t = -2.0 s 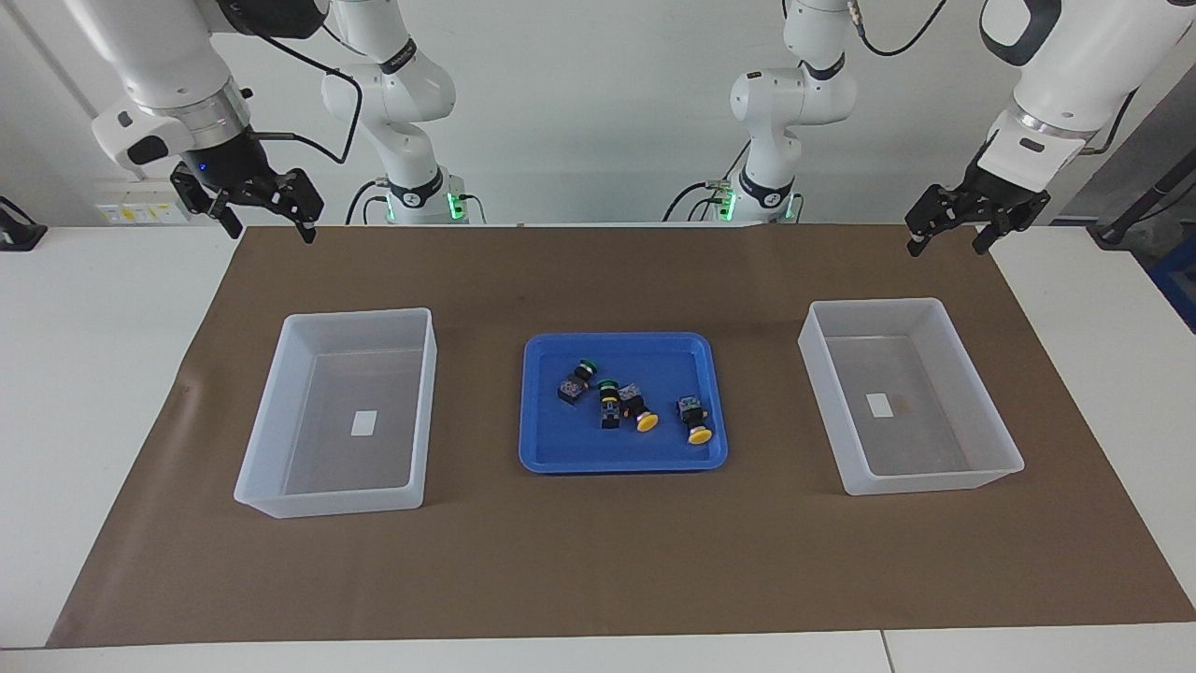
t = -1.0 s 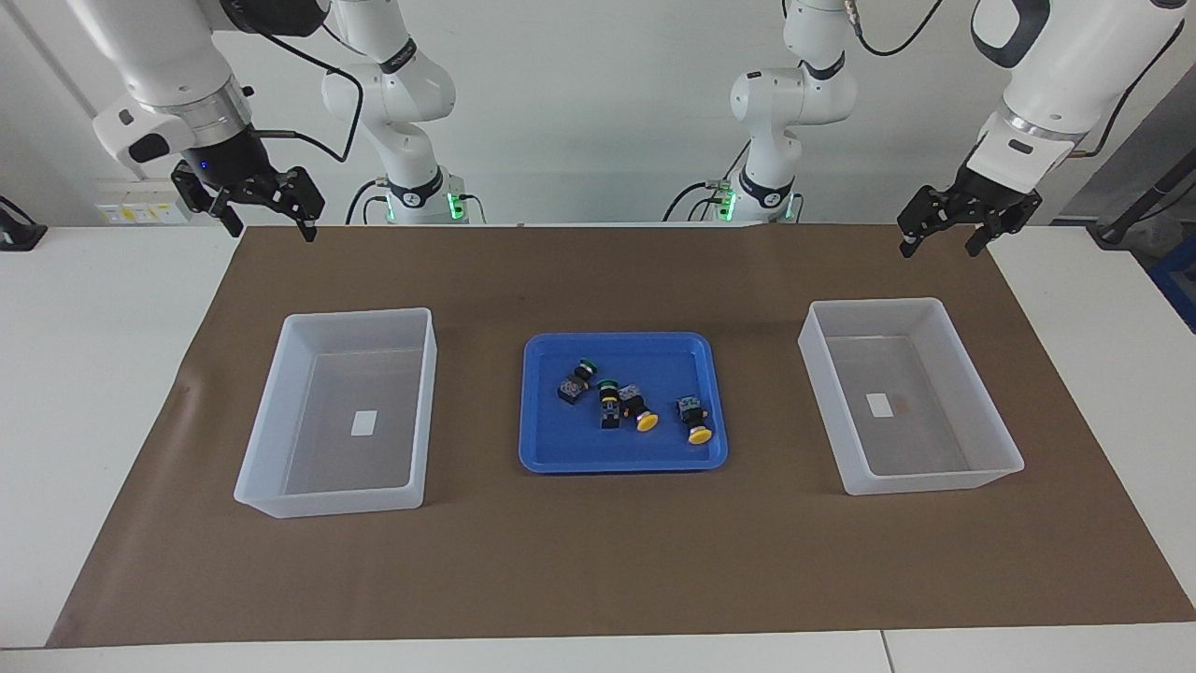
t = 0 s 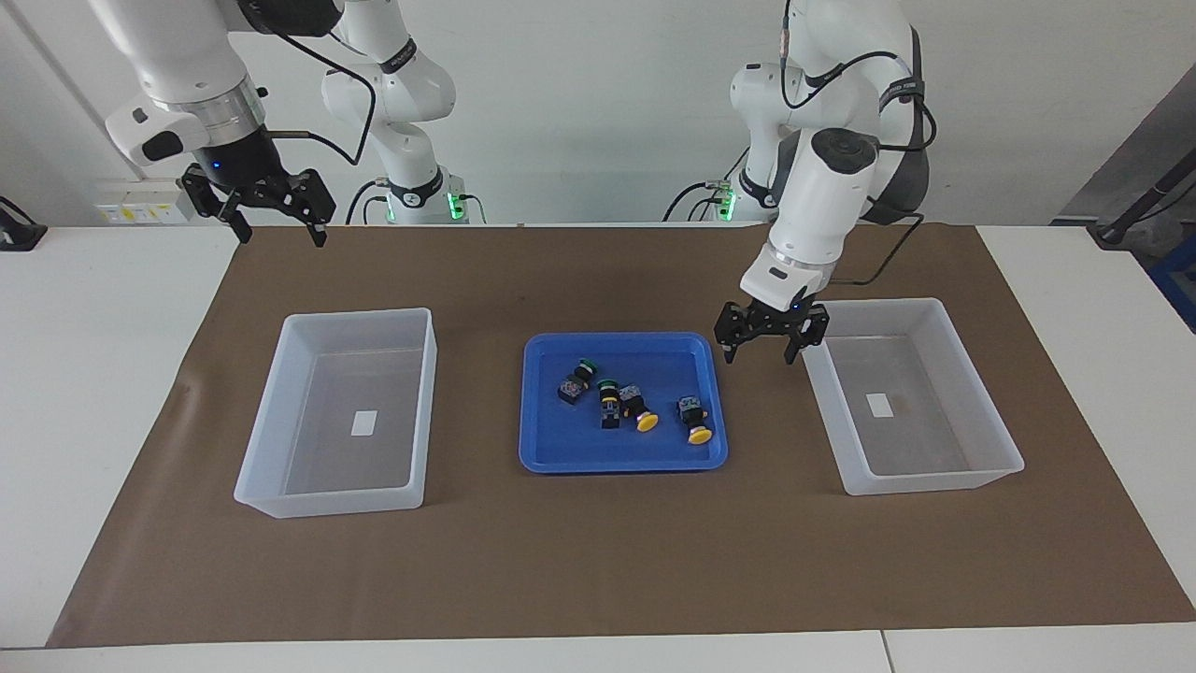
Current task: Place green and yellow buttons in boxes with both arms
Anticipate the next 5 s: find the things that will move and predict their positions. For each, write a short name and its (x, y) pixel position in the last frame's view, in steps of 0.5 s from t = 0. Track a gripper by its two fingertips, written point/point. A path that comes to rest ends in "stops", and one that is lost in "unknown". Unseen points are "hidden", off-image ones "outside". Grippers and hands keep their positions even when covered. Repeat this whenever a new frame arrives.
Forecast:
yellow push button: (693, 421) (693, 421) (693, 421) (695, 421) (691, 420) (703, 413) (814, 385) (918, 399) (902, 433) stops
robot's left gripper: (733, 359)/(788, 360) (689, 398)/(741, 398) (664, 419)/(715, 420) (656, 426)/(705, 426) (659, 428)/(699, 427) (699, 420)/(716, 418) (842, 392)/(861, 390) (913, 404)/(932, 403) (887, 437)/(921, 434) (887, 418)/(942, 415) (798, 399)/(854, 399)
robot's right gripper: (248, 237)/(318, 241) (259, 234)/(327, 237) (262, 233)/(330, 236) (271, 236)/(340, 237) (279, 235)/(347, 236) (298, 234)/(365, 236) (407, 289)/(468, 292) (524, 360)/(575, 370) (545, 367)/(589, 384) (551, 371)/(588, 388) (558, 380)/(577, 389)

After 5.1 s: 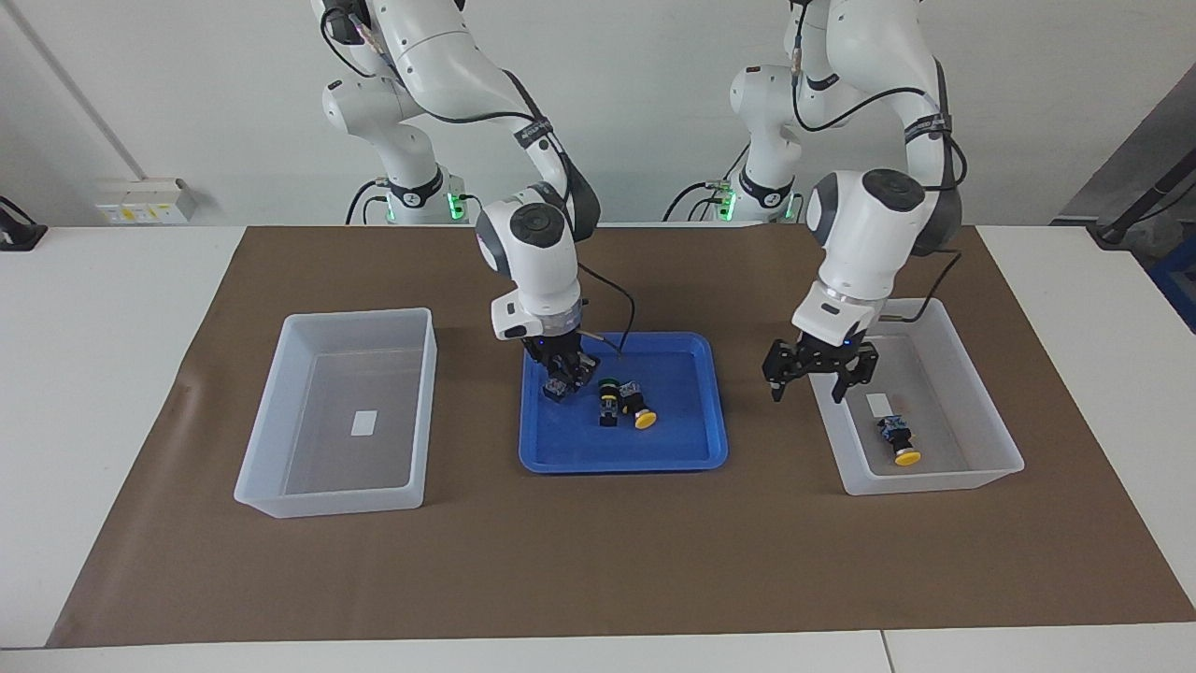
yellow push button: (637, 408) (637, 408) (641, 406) (654, 402) (734, 383) (862, 383) (894, 396) (874, 403) (860, 411) stops
green push button: (561, 380) (447, 385) (358, 405) (332, 429) stops
green push button: (609, 404) (609, 404) (609, 404) (609, 404) (609, 404) (609, 404) (609, 404) (609, 404) (602, 405) (549, 406) (452, 399)
robot's left gripper: (776, 399)/(831, 400) (664, 408)/(714, 405) (632, 415)/(681, 413) (642, 422)/(663, 421) (731, 398)/(754, 395) (858, 401)/(884, 401) (896, 416)/(923, 418) (869, 412)/(902, 416) (870, 395)/(928, 402) (900, 324)/(958, 323) (934, 269)/(997, 268)
robot's right gripper: (555, 380)/(574, 390) (452, 376)/(476, 382) (319, 408)/(346, 408) (325, 430)/(350, 430) (311, 428)/(360, 428) (383, 394)/(441, 397) (528, 377)/(582, 378) (576, 388)/(626, 387) (593, 394)/(616, 393) (542, 395)/(562, 396) (380, 389)/(402, 388)

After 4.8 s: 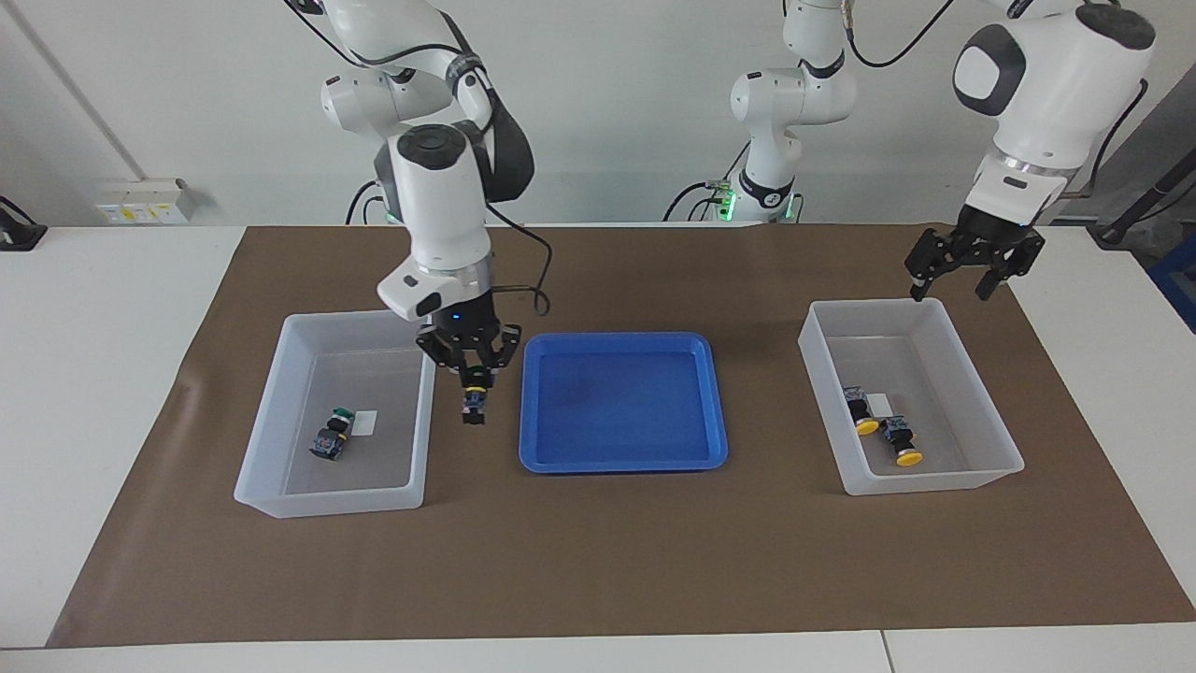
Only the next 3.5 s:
green push button: (475, 398) (405, 399) (373, 403) stops
robot's right gripper: (425, 384)/(447, 383) (356, 386)/(376, 384) (351, 389)/(388, 386) (311, 373)/(373, 372) (269, 292)/(339, 294) (265, 237)/(334, 242) (268, 236)/(338, 241) (260, 232)/(331, 233)

